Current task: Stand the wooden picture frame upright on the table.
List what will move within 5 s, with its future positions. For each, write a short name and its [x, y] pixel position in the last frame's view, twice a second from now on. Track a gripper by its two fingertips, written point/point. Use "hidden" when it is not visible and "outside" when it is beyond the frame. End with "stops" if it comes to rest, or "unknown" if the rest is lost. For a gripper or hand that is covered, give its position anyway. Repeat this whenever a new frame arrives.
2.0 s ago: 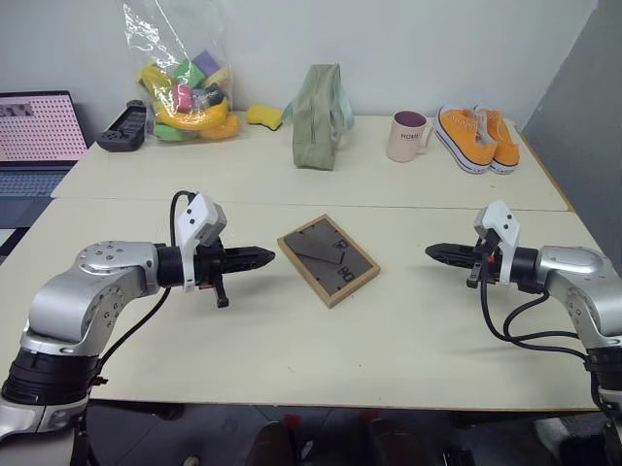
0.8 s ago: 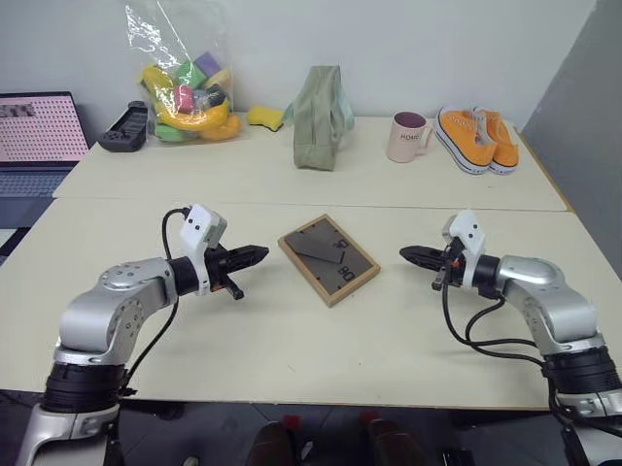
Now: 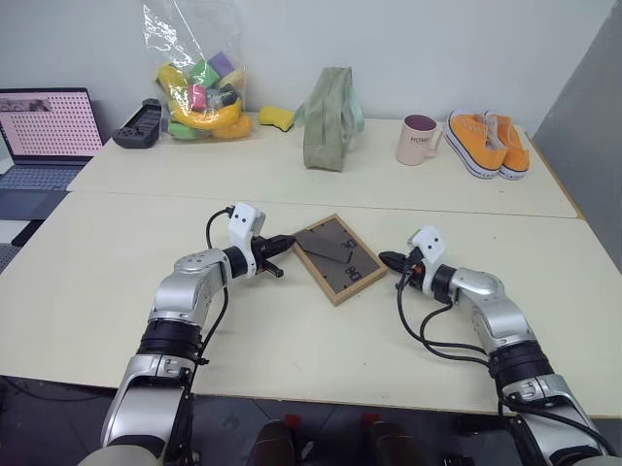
wooden picture frame: [337, 259] [341, 264] [350, 265] [344, 267] [341, 267] [338, 267] [337, 267] [337, 267] [337, 267] [331, 267] [329, 267]
left gripper: [295, 240]/[294, 237] [307, 234]/[306, 232] [321, 233]/[320, 230] [323, 234]/[321, 232] [302, 254]/[300, 255] [282, 275]/[280, 277] [283, 265]/[272, 275] [297, 270]/[283, 281] [302, 276]/[290, 284] [304, 273]/[291, 283] [304, 271]/[290, 282]
right gripper: [378, 256]/[379, 253] [365, 266]/[367, 263] [396, 243]/[398, 240] [377, 294]/[379, 291] [389, 292]/[391, 289] [400, 289]/[402, 286] [400, 294]/[402, 291] [391, 293]/[392, 291] [374, 292]/[375, 290] [359, 286]/[361, 283] [358, 289]/[359, 287]

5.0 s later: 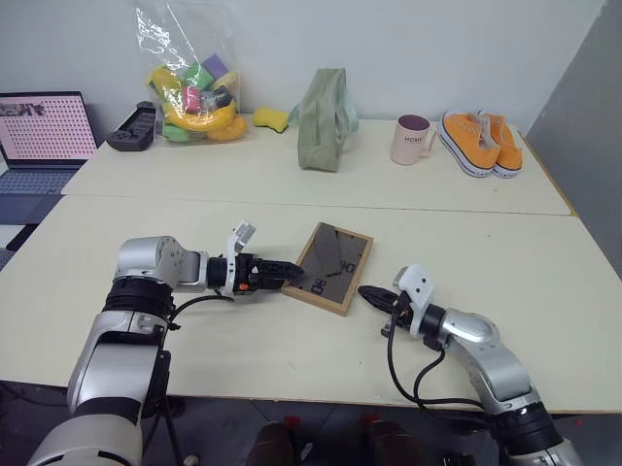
wooden picture frame: [329, 267] [332, 267] [332, 267] [326, 261] [326, 259] [329, 257] [329, 247] [329, 231] [329, 215] [332, 205] [333, 199]
left gripper: [304, 271]/[290, 282] [293, 265]/[284, 271] [311, 262]/[302, 267] [315, 264]/[308, 271] [315, 260]/[308, 267] [314, 256]/[307, 262] [312, 246]/[305, 250] [309, 236]/[300, 233] [306, 226]/[295, 215] [308, 221]/[295, 205] [309, 215]/[296, 200]
right gripper: [358, 289]/[359, 287] [370, 291]/[371, 288] [368, 287]/[370, 285] [351, 280]/[353, 277] [351, 279]/[353, 276] [352, 277]/[354, 275] [354, 272]/[357, 269] [355, 251]/[361, 243] [357, 229]/[366, 218] [356, 212]/[368, 200] [355, 210]/[367, 197]

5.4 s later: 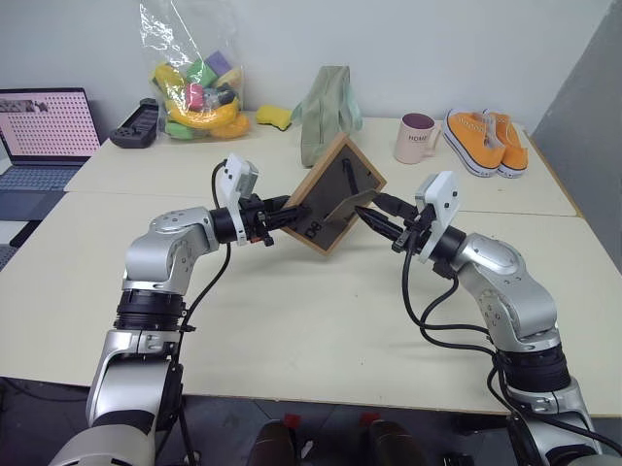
wooden picture frame: [334, 194] [356, 182] [339, 208] [347, 228] [354, 228] [360, 229] [361, 230] [361, 230] [362, 229] [360, 227] [343, 202]
left gripper: [311, 210]/[296, 196] [331, 199]/[315, 187] [317, 217]/[306, 217] [327, 232]/[316, 238] [334, 231]/[322, 238] [340, 233]/[329, 240] [341, 230]/[329, 239] [339, 231]/[327, 240] [336, 231]/[324, 242] [323, 226]/[311, 238] [275, 249]/[251, 248]
right gripper: [354, 208]/[366, 195] [380, 224]/[390, 210] [404, 255]/[410, 235] [393, 237]/[402, 209] [392, 234]/[402, 205] [394, 232]/[396, 200] [395, 230]/[396, 203] [394, 229]/[394, 204] [393, 228]/[393, 205] [389, 228]/[390, 206] [353, 230]/[360, 215]

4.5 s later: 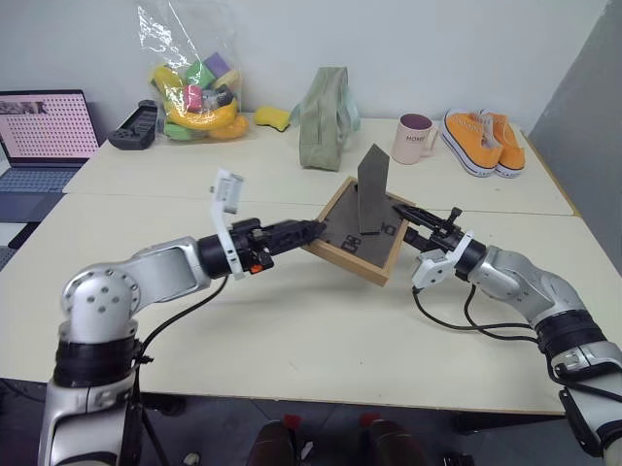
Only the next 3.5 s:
wooden picture frame: [362, 229] [344, 204] [328, 204] [331, 216] [333, 228] stops
left gripper: [327, 224]/[315, 238] [279, 247]/[255, 247] [252, 258]/[221, 250] [256, 252]/[225, 244] [260, 246]/[230, 238] [264, 241]/[234, 233] [271, 241]/[243, 232] [278, 243]/[252, 233]
right gripper: [392, 228]/[392, 206] [356, 230]/[362, 214] [331, 248]/[340, 236] [331, 258]/[342, 247] [332, 268]/[343, 259] [334, 277]/[344, 265] [363, 287]/[377, 266] [395, 286]/[413, 260]

